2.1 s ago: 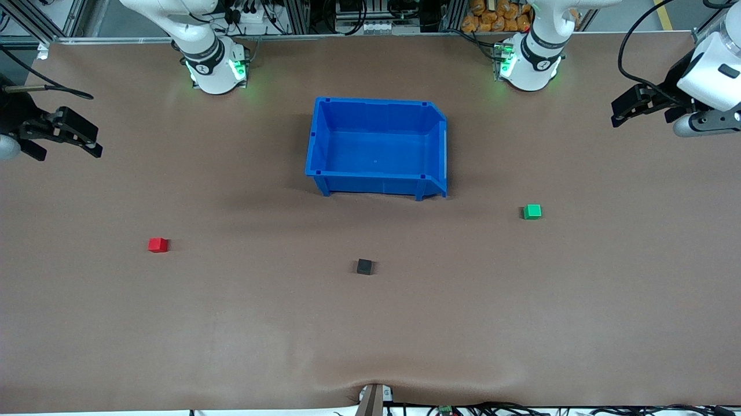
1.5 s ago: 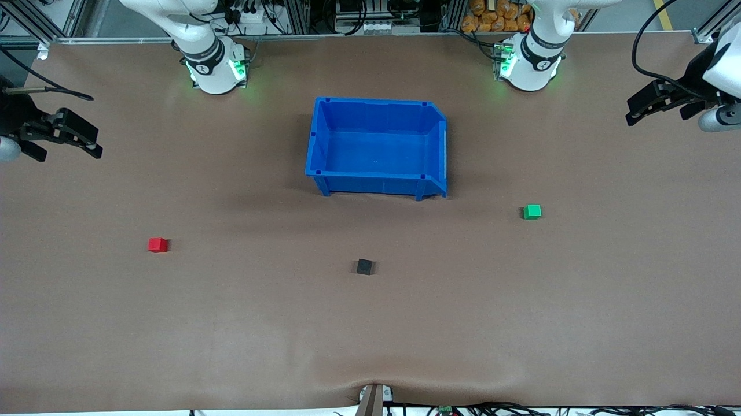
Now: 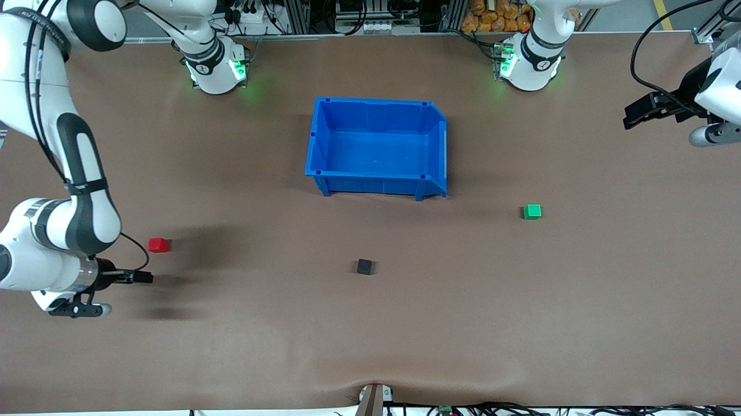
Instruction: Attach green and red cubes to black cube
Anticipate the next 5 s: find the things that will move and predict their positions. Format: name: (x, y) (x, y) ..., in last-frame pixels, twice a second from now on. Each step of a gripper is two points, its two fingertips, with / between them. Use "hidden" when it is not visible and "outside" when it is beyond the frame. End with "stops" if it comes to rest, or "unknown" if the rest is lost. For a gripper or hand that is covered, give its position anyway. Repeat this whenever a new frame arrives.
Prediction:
red cube: (157, 245) (157, 245) (157, 245) (163, 245) (182, 246) (219, 249) (266, 255) (313, 262) (345, 266) (349, 266) (357, 262)
robot's left gripper: (630, 128)/(678, 120) (619, 143)/(664, 135) (601, 162)/(643, 156) (579, 181)/(617, 176) (549, 200)/(583, 197) (529, 210)/(560, 208) (526, 214)/(556, 213) (525, 216)/(551, 215) (525, 217)/(549, 216) stops
robot's right gripper: (118, 278)/(149, 279) (133, 256)/(160, 256) (145, 250)/(165, 249) (154, 248)/(166, 248) (173, 247)/(184, 250) (224, 243)/(231, 252) (280, 250)/(283, 264) (324, 256)/(325, 271) (344, 260)/(343, 273) (348, 261)/(347, 274) (357, 257)/(356, 270)

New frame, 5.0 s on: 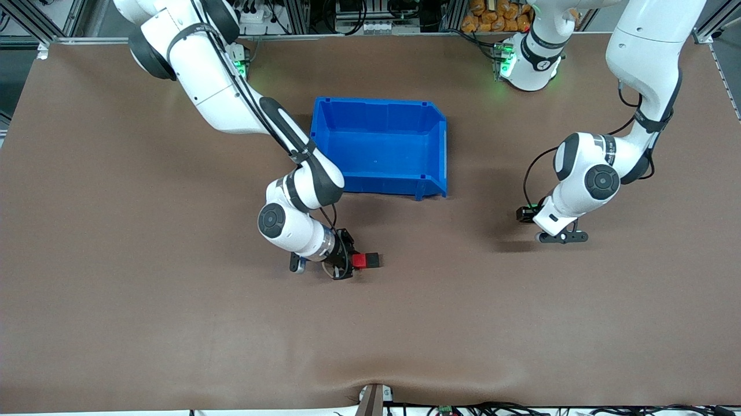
green cube: (533, 211) (533, 211) (533, 211) (529, 219) (491, 232) (453, 246) (425, 253) (411, 257) (404, 260) (399, 260) (396, 259)
robot's left gripper: (524, 221)/(546, 220) (526, 222)/(542, 221) (528, 222)/(540, 222) (529, 230)/(540, 227) (512, 243)/(522, 236) (468, 260)/(472, 248) (427, 262)/(429, 249) (420, 266)/(420, 254) (412, 269)/(411, 256) (408, 267)/(406, 254) (405, 265)/(403, 253)
robot's right gripper: (357, 256)/(357, 269) (365, 254)/(365, 267) (361, 254)/(361, 275) (323, 253)/(325, 286) (256, 269)/(269, 300) (153, 266)/(177, 291) (62, 201)/(106, 210) (58, 170)/(101, 169) (19, 153)/(68, 152) (13, 154)/(63, 154) (17, 153)/(68, 150)

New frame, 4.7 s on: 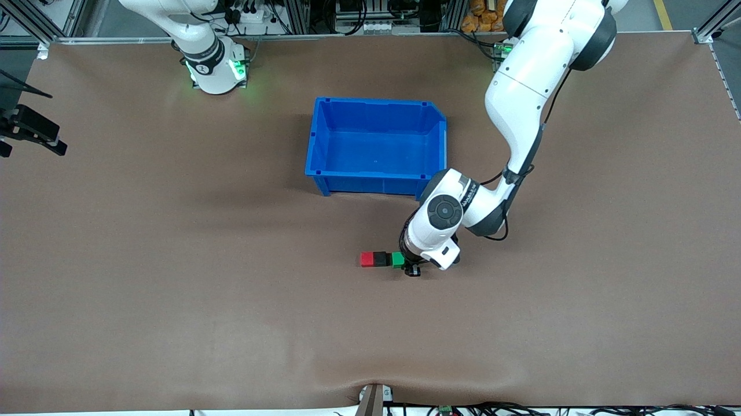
robot's left gripper: (406, 266)/(404, 253) (404, 265)/(403, 253) (401, 264)/(400, 251) (395, 259)/(394, 247) (399, 263)/(398, 237) (422, 267)/(428, 235) (474, 247)/(497, 218) (551, 218)/(587, 196) (608, 181)/(652, 171) (617, 142)/(662, 133) (613, 127)/(659, 119)

